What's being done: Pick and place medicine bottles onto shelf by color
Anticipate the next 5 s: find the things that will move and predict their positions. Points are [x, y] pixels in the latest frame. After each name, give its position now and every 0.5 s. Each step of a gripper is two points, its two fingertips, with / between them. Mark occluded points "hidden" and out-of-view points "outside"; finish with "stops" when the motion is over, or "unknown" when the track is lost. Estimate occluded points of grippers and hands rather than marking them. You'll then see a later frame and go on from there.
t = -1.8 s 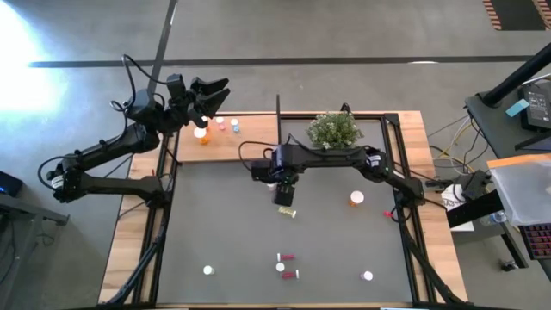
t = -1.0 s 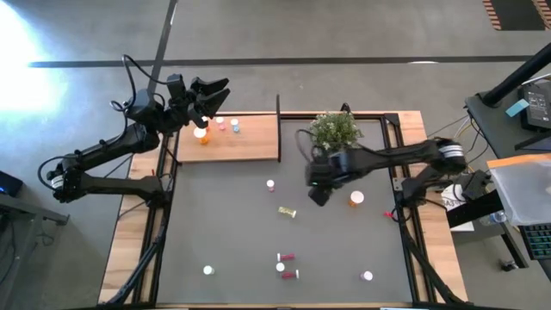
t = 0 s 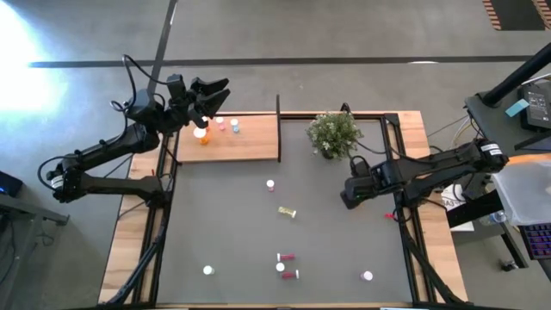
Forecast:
robot's right gripper: [351, 194]/[360, 190] [350, 196]/[359, 190] [348, 203]/[361, 195] [347, 203]/[360, 194] [345, 203]/[355, 195] [338, 203]/[348, 197] [306, 207]/[313, 199] [286, 203]/[293, 193] [278, 195]/[285, 185] [279, 187]/[285, 177] [277, 185]/[283, 175]

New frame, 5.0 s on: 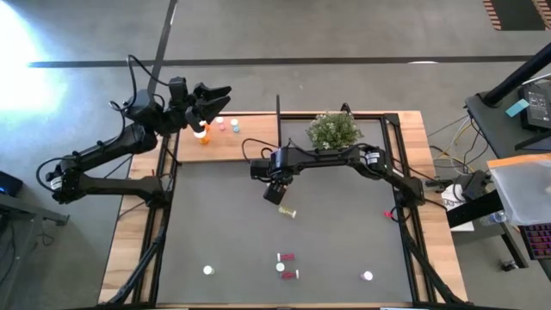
robot's left gripper: [231, 88]/[230, 97] [231, 88]/[230, 97] [232, 88]/[231, 97] [232, 89]/[231, 97] [232, 89]/[231, 97] [249, 123]/[244, 130] [254, 176]/[250, 182] [254, 192]/[252, 199] [260, 181]/[255, 187] stops
robot's right gripper: [277, 185]/[283, 175] [277, 182]/[283, 172] [278, 182]/[283, 172] [278, 181]/[283, 172] [280, 182]/[287, 169] [290, 176]/[298, 163] [307, 183]/[318, 173] [301, 216]/[307, 202] [292, 225]/[296, 213] [291, 220]/[295, 209] [287, 223]/[291, 212]

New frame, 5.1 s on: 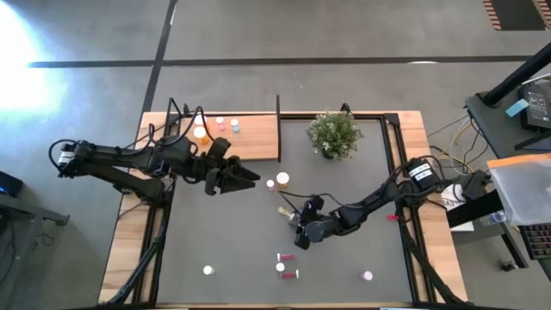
small yellow bottle with white cap: [287, 213] [285, 214] [288, 214] hidden [341, 216] [355, 215] [350, 217] [350, 217] [347, 216] stops
robot's left gripper: [260, 178]/[256, 185] [260, 179]/[256, 185] [266, 186]/[263, 193] [265, 195]/[262, 202] [264, 197]/[261, 204] stops
robot's right gripper: [286, 223]/[291, 213] [283, 221]/[286, 213] [287, 220]/[289, 214] [312, 224]/[314, 218] [339, 223]/[341, 217] [355, 224]/[357, 218] [348, 226]/[351, 220] [347, 225]/[349, 219] [344, 225]/[348, 217] [343, 221]/[347, 212] [344, 218]/[348, 210]

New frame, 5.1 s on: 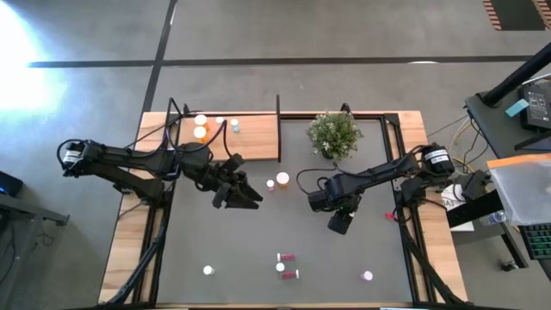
small yellow bottle with white cap: [347, 212] [347, 212] [330, 207] [313, 201] [304, 200] [295, 200] hidden hidden hidden hidden hidden
robot's right gripper: [344, 219]/[347, 210] [344, 217]/[347, 212] [323, 216]/[327, 211] [309, 207]/[312, 202] [301, 203]/[304, 197] [290, 196]/[293, 190] [286, 188]/[289, 183] [277, 188]/[281, 183] [277, 190]/[280, 184] stops

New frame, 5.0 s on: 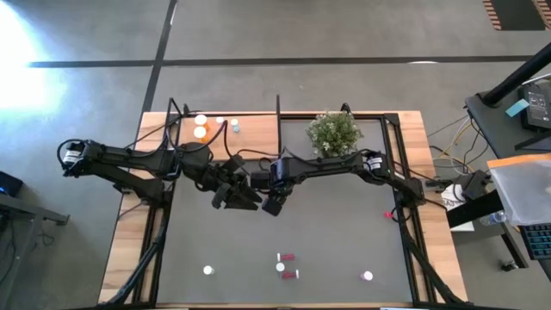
robot's left gripper: [262, 202]/[258, 208] [260, 205]/[256, 211] [259, 207]/[254, 213] [260, 207]/[254, 214] [282, 192]/[281, 204] [289, 188]/[291, 199] [289, 180]/[293, 191] [285, 169]/[290, 182] stops
robot's right gripper: [277, 194]/[280, 189] [276, 194]/[280, 187] [276, 194]/[281, 184] [290, 191]/[295, 181] [311, 179]/[317, 168] [338, 190]/[344, 180] [335, 199]/[337, 188] stops

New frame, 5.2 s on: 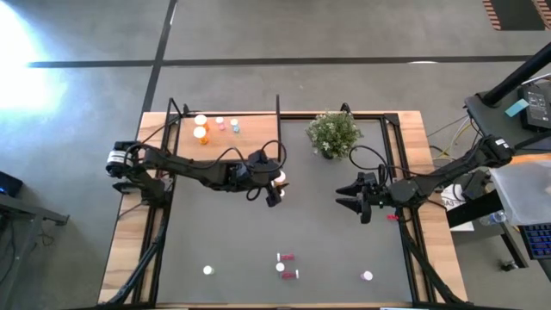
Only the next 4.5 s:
orange bottle with white cap: [279, 179] [279, 179] [279, 179] [279, 179] [279, 179] [279, 178] [272, 170] [245, 161] [219, 155] [210, 153]
robot's left gripper: [282, 168]/[288, 183] [276, 165]/[284, 179] [276, 162]/[285, 178] [277, 166]/[286, 181] [276, 168]/[284, 181] [278, 171]/[283, 179] [276, 163]/[282, 173] [242, 152]/[250, 159] [215, 149]/[225, 154] [201, 149]/[212, 152]

